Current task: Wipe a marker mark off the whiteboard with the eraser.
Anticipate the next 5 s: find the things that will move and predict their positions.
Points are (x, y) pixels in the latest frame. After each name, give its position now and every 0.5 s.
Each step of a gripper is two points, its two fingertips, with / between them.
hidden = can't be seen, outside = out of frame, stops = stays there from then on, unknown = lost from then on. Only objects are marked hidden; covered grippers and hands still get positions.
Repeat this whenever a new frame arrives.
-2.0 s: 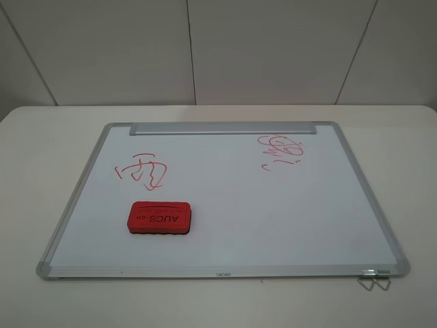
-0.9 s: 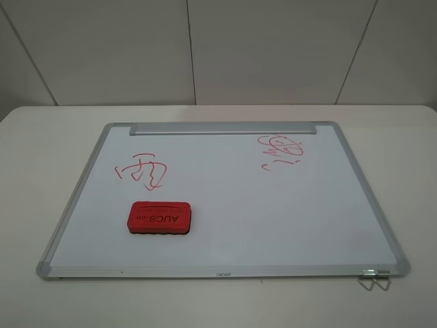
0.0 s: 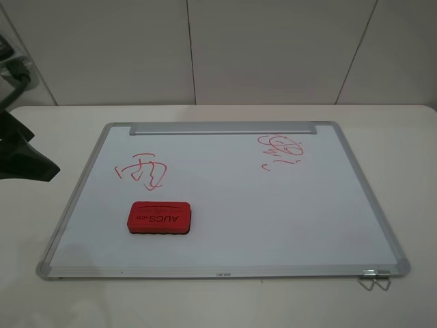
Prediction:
red whiteboard eraser: (159, 217) (159, 217) (159, 217) (159, 217) (159, 217) (159, 217) (159, 217) (159, 217) (159, 218) (164, 211) (172, 178)
black robot gripper: (56, 174)/(31, 138) (96, 198)/(84, 159) (136, 223)/(137, 179) (153, 229)/(162, 185) (148, 225)/(156, 184) (149, 230)/(158, 189) (150, 236)/(158, 195) (150, 242)/(157, 200) (153, 233)/(158, 203) (160, 226)/(160, 198) (182, 187)/(160, 171)

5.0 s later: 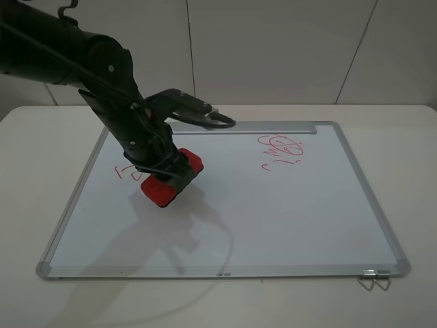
red whiteboard eraser: (172, 178) (159, 185) (162, 179) (163, 181) (149, 177) (115, 167) (112, 164) (139, 167) (166, 171) (149, 161) (126, 152)
black robot gripper: (182, 187)/(160, 171) (171, 190)/(147, 178) (173, 184)/(149, 172) (174, 186)/(150, 174) (160, 182)/(137, 170) (126, 172)/(102, 162) (123, 168)/(99, 160) (150, 171)/(126, 162) (177, 175)/(154, 165) (161, 164)/(137, 156) (138, 155)/(113, 150)

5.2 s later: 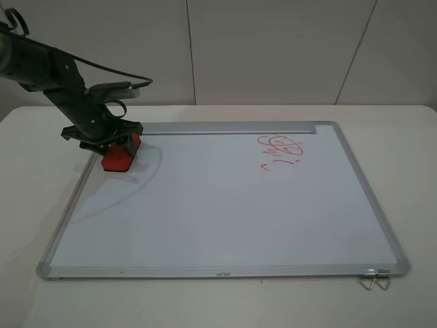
red whiteboard eraser: (122, 151) (150, 161) (179, 169) (160, 153) (124, 193) (109, 217) (106, 224) stops
black robot gripper: (134, 154)/(109, 149) (161, 165)/(137, 158) (190, 174)/(166, 164) (174, 158)/(144, 148) (141, 198)/(107, 189) (126, 221)/(92, 213) (123, 228)/(88, 221) (125, 222)/(79, 214) (113, 197)/(53, 190) (73, 155)/(9, 148) outside

